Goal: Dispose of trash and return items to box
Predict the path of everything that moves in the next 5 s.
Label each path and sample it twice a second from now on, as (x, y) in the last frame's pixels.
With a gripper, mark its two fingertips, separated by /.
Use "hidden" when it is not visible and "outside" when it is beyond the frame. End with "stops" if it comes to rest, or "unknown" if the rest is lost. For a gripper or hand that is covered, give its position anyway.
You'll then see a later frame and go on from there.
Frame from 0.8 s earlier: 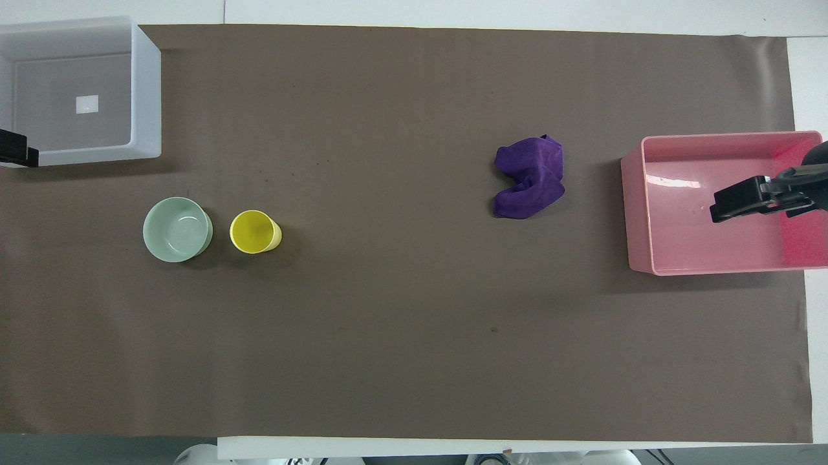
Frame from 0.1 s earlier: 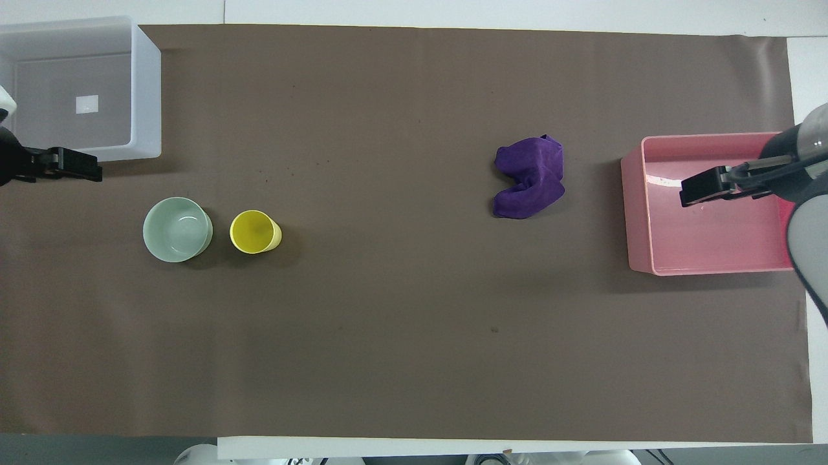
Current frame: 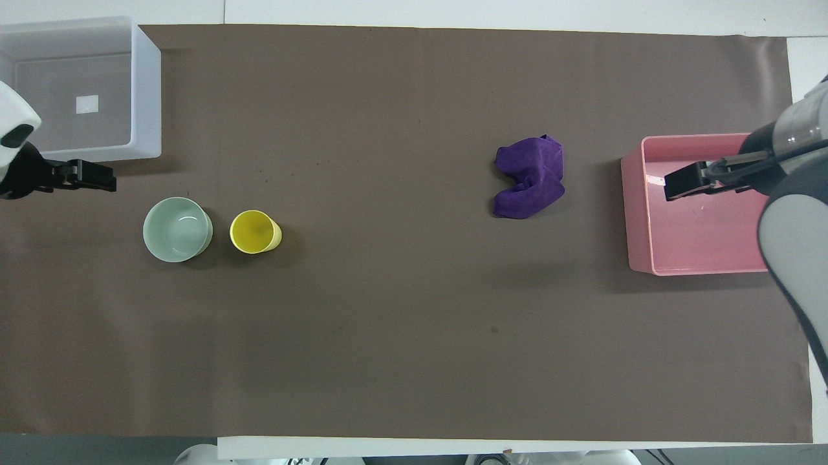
pale green bowl: (177, 229) (177, 229) (168, 199) (113, 126) (88, 88) (96, 93) stops
yellow cup: (255, 232) (255, 232) (255, 232) (255, 232) (255, 232) (255, 232) (255, 232) (255, 232) (238, 200) (72, 99) (85, 75)
purple cloth: (530, 177) (530, 177) (530, 177) (536, 171) (582, 163) (677, 165) (720, 187) (713, 205) (699, 214) stops
robot's left gripper: (121, 193)/(64, 194) (177, 222)/(149, 224) (141, 202)/(140, 202) (51, 116)/(49, 117) (71, 95)/(64, 99) (63, 68)/(17, 84) (203, 172)/(149, 172) (255, 228)/(227, 228) (222, 204)/(221, 204) (55, 107)/(53, 108) (63, 78)/(59, 80)
robot's right gripper: (717, 180)/(655, 189) (593, 149)/(545, 158) (542, 163)/(513, 168) (533, 164)/(529, 165) (577, 148)/(572, 149) (695, 145)/(690, 146) (742, 164)/(737, 165) (723, 194)/(718, 194) (729, 198)/(702, 203) (707, 178)/(659, 186) (702, 177)/(648, 184)

